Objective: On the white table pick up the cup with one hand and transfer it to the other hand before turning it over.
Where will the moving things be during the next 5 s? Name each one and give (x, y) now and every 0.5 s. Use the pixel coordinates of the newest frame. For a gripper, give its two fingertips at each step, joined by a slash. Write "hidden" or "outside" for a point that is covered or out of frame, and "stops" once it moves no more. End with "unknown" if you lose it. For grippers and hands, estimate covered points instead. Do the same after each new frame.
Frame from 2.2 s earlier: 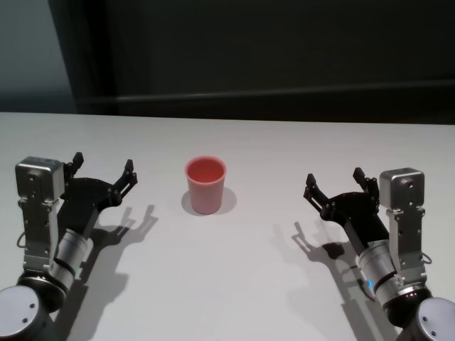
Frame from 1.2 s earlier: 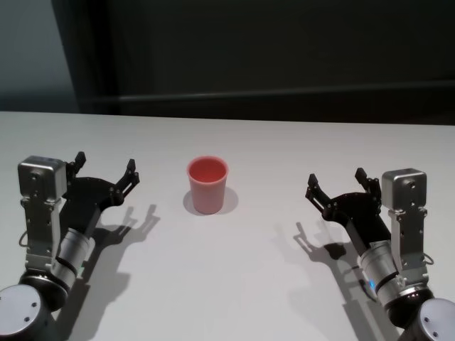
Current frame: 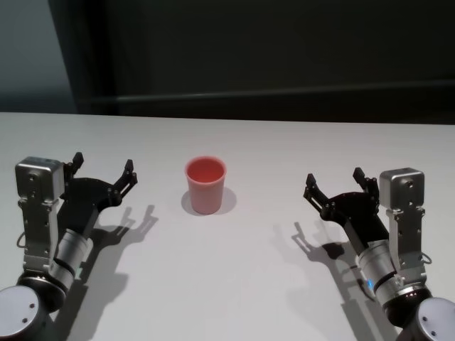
robot's left gripper: (80, 150)/(127, 157) (80, 150)/(127, 157) (80, 150)/(127, 157) (80, 150)/(127, 157) (78, 144)/(125, 152) (77, 114)/(125, 130) (95, 83)/(140, 112) (131, 75)/(166, 118) (160, 82)/(181, 133) (180, 103)/(187, 154) (191, 128)/(185, 175)

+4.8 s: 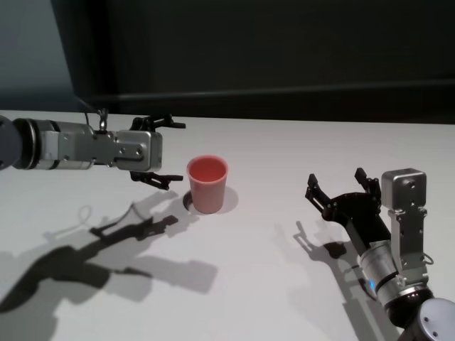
pink plastic cup: (206, 185) (206, 185) (206, 185) (206, 185) (206, 185) (206, 185) (207, 187) (208, 189) (208, 192) (218, 167) (221, 136)
robot's left gripper: (187, 119)/(186, 168) (196, 137)/(184, 183) (209, 151)/(189, 193) (215, 158)/(190, 196) (216, 165)/(189, 200) (218, 175)/(189, 208) (218, 184)/(193, 211) (213, 195)/(200, 210) (211, 200)/(206, 206) (219, 186)/(217, 189) (226, 151)/(225, 154)

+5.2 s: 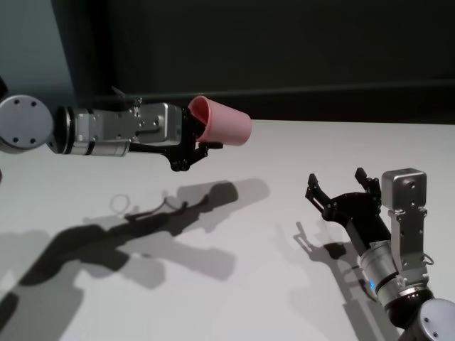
pink plastic cup: (220, 122) (223, 94) (230, 82) (239, 83) (242, 82) (238, 72) stops
robot's left gripper: (227, 136)/(227, 139) (233, 105)/(234, 108) (242, 91)/(243, 94) (249, 92)/(250, 95) (251, 89)/(252, 91) (247, 78)/(248, 80) stops
robot's right gripper: (313, 176)/(358, 171) (313, 176)/(358, 171) (313, 176)/(358, 171) (313, 176)/(358, 171) (313, 176)/(358, 171) (313, 176)/(358, 171) (301, 173)/(343, 169) (273, 165)/(306, 166) (266, 154)/(291, 158) (270, 136)/(285, 142) (266, 118)/(277, 128)

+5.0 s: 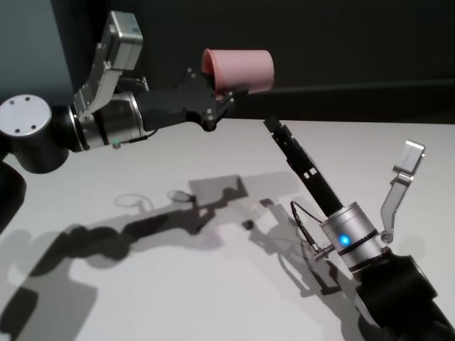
robot's right gripper: (266, 118)/(277, 128) (262, 107)/(272, 121) (266, 99)/(275, 116) (274, 87)/(277, 108) (278, 77)/(277, 101) (276, 67)/(272, 93) (268, 63)/(262, 89) (262, 62)/(255, 88) (259, 56)/(251, 83) (255, 50)/(247, 76) (254, 47)/(247, 73)

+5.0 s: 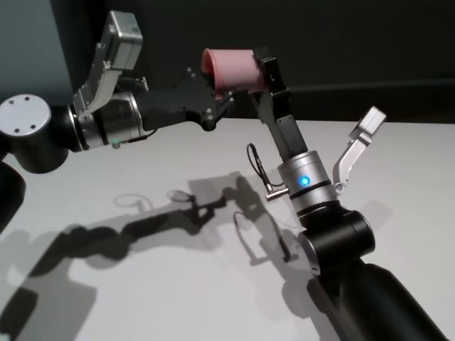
robot's left gripper: (248, 79)/(249, 82) (248, 79)/(249, 82) (247, 79)/(249, 82) (247, 79)/(249, 82) (248, 79)/(249, 82) (248, 79)/(249, 83) (248, 75)/(253, 86) (246, 67)/(258, 93) (236, 63)/(255, 102) (221, 69)/(241, 111) (194, 77)/(218, 116)

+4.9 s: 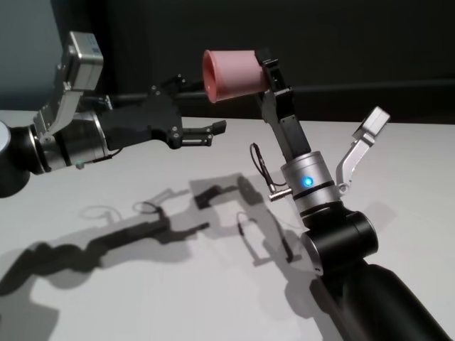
robot's left gripper: (201, 76)/(223, 116) (159, 73)/(190, 107) (107, 67)/(150, 89) (85, 93)/(131, 104) (87, 120)/(133, 127) (98, 136)/(143, 145) (101, 149)/(146, 159) stops
robot's right gripper: (255, 49)/(249, 68) (255, 49)/(249, 68) (255, 49)/(249, 68) (255, 49)/(249, 68) (255, 49)/(249, 68) (255, 49)/(249, 68) (255, 49)/(249, 68) (255, 49)/(249, 68) (255, 47)/(252, 66) (251, 41)/(257, 57) (238, 46)/(254, 55)

